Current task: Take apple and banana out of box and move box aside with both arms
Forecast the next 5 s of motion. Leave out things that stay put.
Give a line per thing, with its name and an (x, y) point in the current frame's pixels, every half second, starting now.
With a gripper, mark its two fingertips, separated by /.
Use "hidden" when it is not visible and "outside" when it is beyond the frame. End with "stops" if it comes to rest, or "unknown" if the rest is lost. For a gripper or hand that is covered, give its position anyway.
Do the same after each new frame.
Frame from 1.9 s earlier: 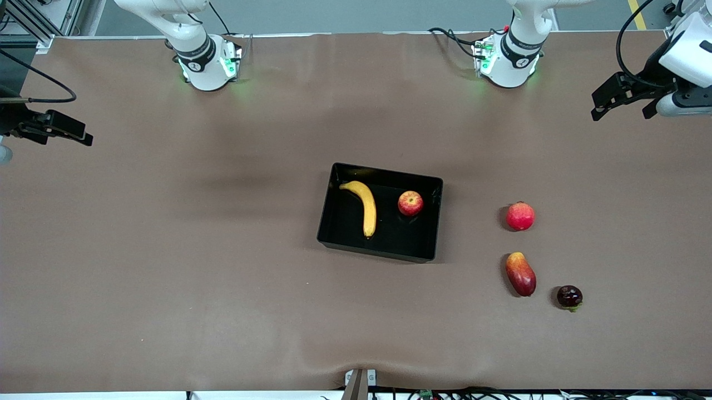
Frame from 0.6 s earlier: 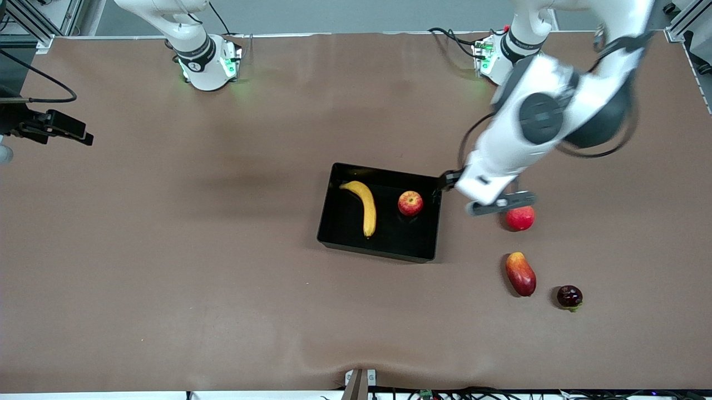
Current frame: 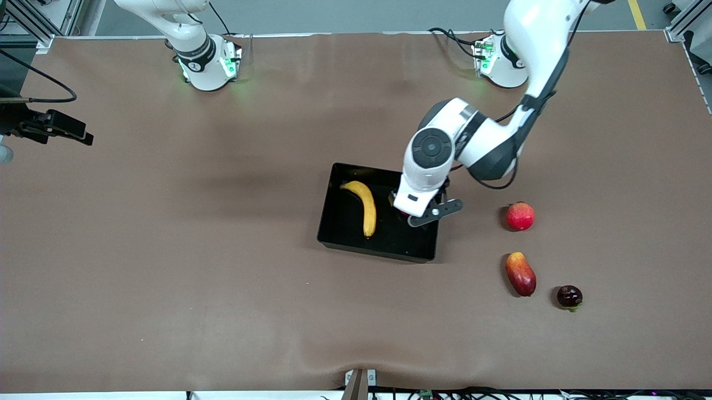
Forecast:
red-yellow apple: hidden hidden hidden (486, 228) (535, 230) (588, 230) (575, 233) stops
robot's left gripper: (401, 202)/(432, 190) (397, 210)/(424, 199) (401, 210)/(423, 201) (429, 227)/(453, 217) (531, 238)/(559, 229) (579, 237)/(604, 229) (568, 240)/(590, 233) (564, 239)/(587, 233) (522, 220)/(557, 213) (420, 199)/(454, 201) (376, 203)/(407, 205)
robot's right gripper: (49, 140)/(91, 141) (49, 140)/(91, 141) (49, 140)/(90, 141) (49, 140)/(90, 141) (49, 140)/(90, 141) (51, 140)/(93, 141) (60, 142)/(102, 142) (92, 153)/(132, 156) (126, 163)/(165, 165) (124, 169)/(162, 173) (123, 173)/(161, 177)

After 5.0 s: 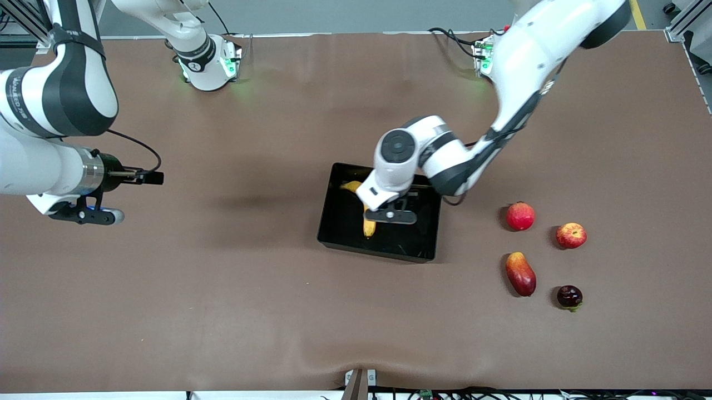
yellow banana: (363, 207) (365, 211) (367, 214) (375, 219) (447, 229) (540, 239) (603, 242) (606, 253) stops
black box: (380, 212) (380, 212) (380, 212) (380, 212) (380, 212) (380, 212) (380, 212) (380, 212) (377, 207) (346, 211) (281, 217)
robot's left gripper: (375, 203)/(405, 206) (355, 207)/(383, 210) (360, 210)/(372, 211) (375, 223)/(388, 224) (451, 235)/(466, 235) (544, 243)/(558, 246) (601, 248)/(614, 254) (604, 259)/(616, 266) (603, 263)/(622, 273) (603, 257)/(641, 269) (591, 234)/(631, 231)
robot's right gripper: (123, 174)/(161, 178) (135, 190)/(172, 193) (201, 200)/(235, 197) (246, 206)/(279, 199) (278, 209)/(310, 204) (311, 204)/(341, 203) (316, 203)/(344, 204) (324, 204)/(332, 204) (325, 201)/(327, 201) (294, 206)/(295, 206) (228, 217)/(229, 217)

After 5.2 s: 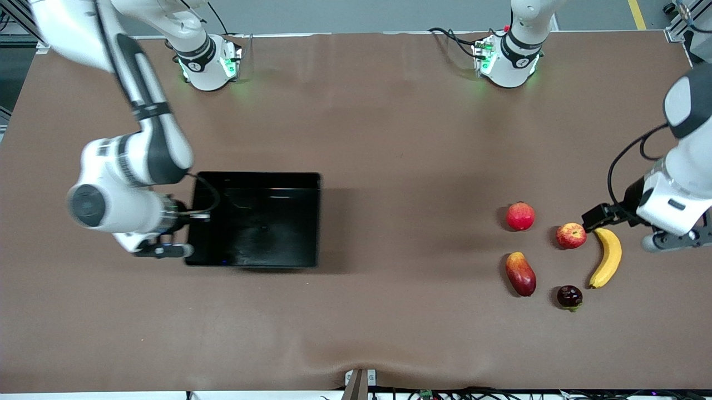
black box: (255, 220) (178, 231) (158, 233) (147, 233) stops
robot's left gripper: (589, 228)/(630, 222) (613, 196)/(661, 186) (604, 181)/(653, 172) (607, 161)/(659, 154) (613, 150)/(665, 145) (611, 139)/(662, 135) (606, 144)/(656, 140) (614, 144)/(664, 141) (615, 142)/(665, 140) (616, 131)/(666, 128) (615, 129)/(665, 126)
robot's right gripper: (202, 219)/(203, 219) (133, 228)/(134, 228) (110, 231)/(111, 231) (91, 231)/(103, 231) (63, 236)/(99, 231) (74, 200)/(116, 195) (58, 149)/(100, 150) (45, 138)/(87, 141) stops

